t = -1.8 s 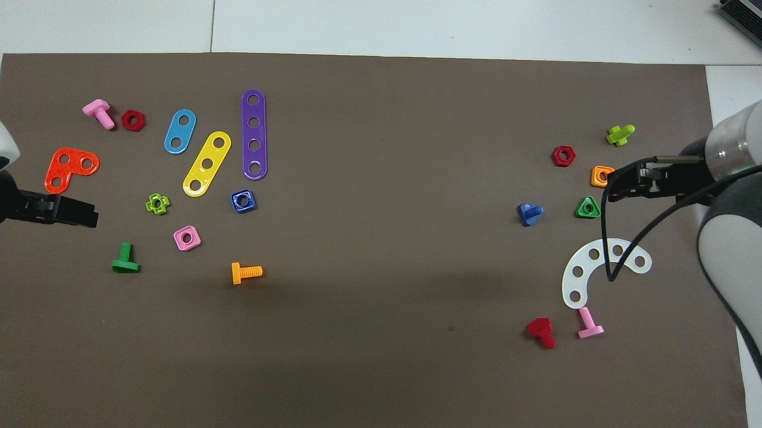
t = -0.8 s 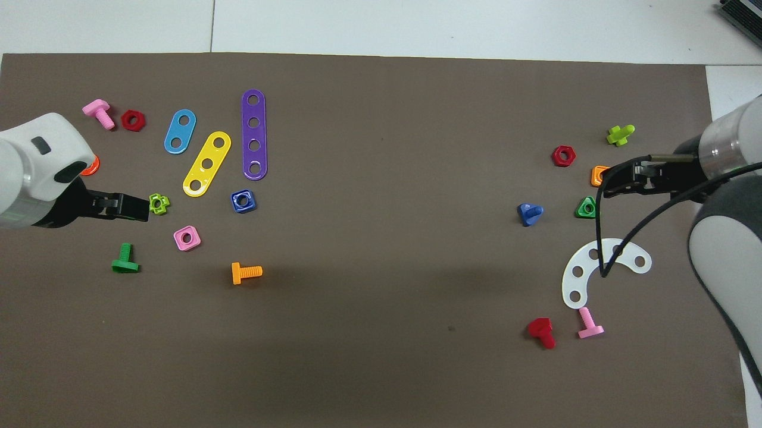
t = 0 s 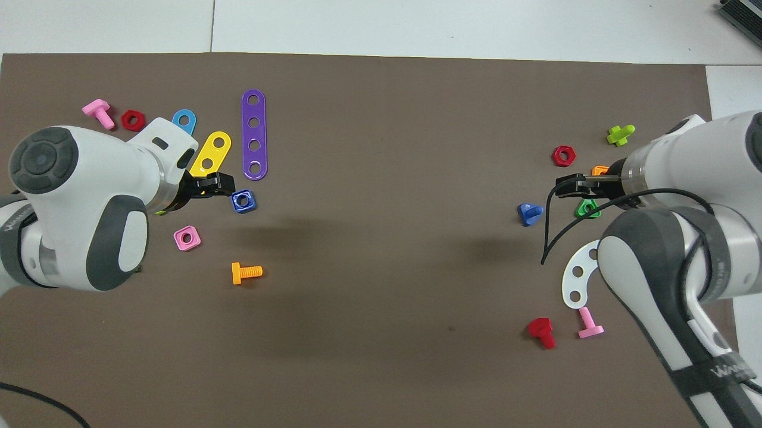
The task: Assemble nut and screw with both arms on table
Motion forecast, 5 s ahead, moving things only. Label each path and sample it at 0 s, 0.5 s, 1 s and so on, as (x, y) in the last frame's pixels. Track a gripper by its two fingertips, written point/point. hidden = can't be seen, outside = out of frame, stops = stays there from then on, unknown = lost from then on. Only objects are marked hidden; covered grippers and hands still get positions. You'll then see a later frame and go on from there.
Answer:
blue square nut: (243, 201) (243, 201) (243, 201) (243, 201) (246, 198) (251, 181) (267, 176) hidden hidden hidden hidden
blue screw: (530, 214) (530, 214) (530, 214) (532, 215) (533, 215) (520, 213) (461, 224) hidden hidden hidden (392, 245)
robot's left gripper: (226, 186)/(184, 195) (250, 182)/(214, 194) (261, 189)/(229, 199) (258, 197)/(233, 204) (256, 196)/(237, 201) (259, 177)/(238, 181) (272, 174)/(251, 178) (319, 179)/(297, 184) (348, 178)/(326, 184) (378, 190)/(357, 196) (400, 206)/(379, 211)
robot's right gripper: (611, 195)/(561, 192) (570, 197)/(526, 197) (555, 209)/(515, 210) (550, 208)/(515, 211) (541, 210)/(521, 211) (532, 204)/(523, 205) (466, 218)/(457, 218) (419, 229)/(410, 229) (394, 243)/(385, 243) (424, 233)/(390, 231) (532, 221)/(481, 221)

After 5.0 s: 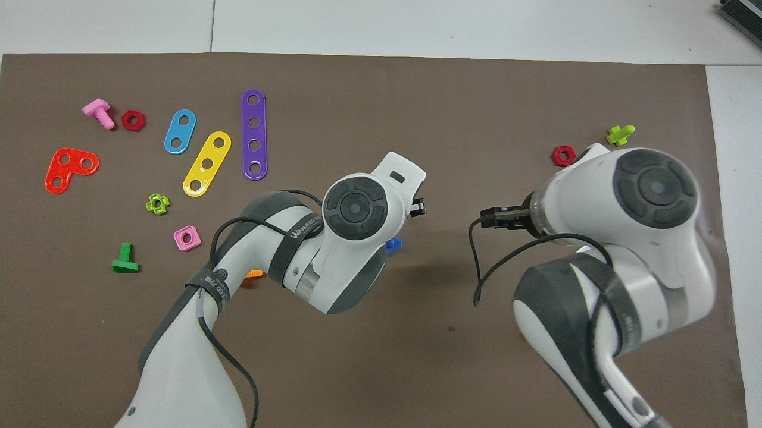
robot's left gripper: (402, 209)/(380, 214) (400, 228)/(379, 232) (397, 232)/(376, 236) (397, 233)/(376, 237) (401, 239)/(380, 244) (398, 232)/(378, 237) stops
robot's right gripper: (544, 220)/(492, 221) (641, 205)/(583, 201) (688, 176)/(625, 167) (685, 181)/(623, 172) (684, 185)/(622, 176) stops

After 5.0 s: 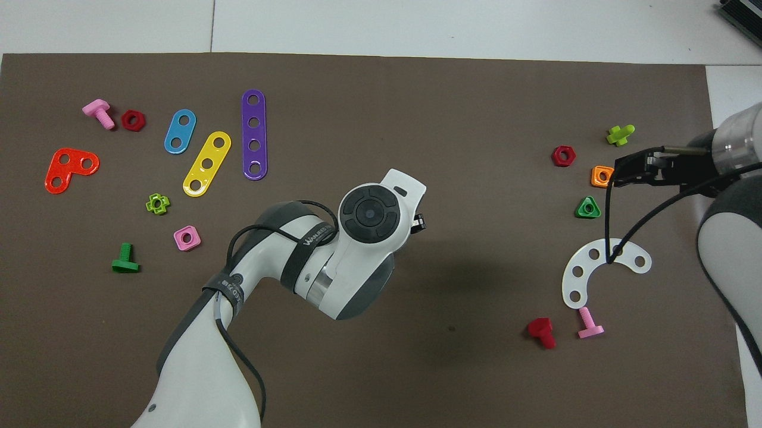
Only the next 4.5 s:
robot's left gripper: (400, 230)/(379, 235) (389, 242)/(370, 247) (396, 225)/(376, 232) (405, 238)/(385, 246) (406, 250)/(385, 258) (405, 255)/(385, 263) (411, 249)/(378, 262) (368, 177)/(323, 200) (219, 166)/(161, 175) (156, 179)/(92, 179)

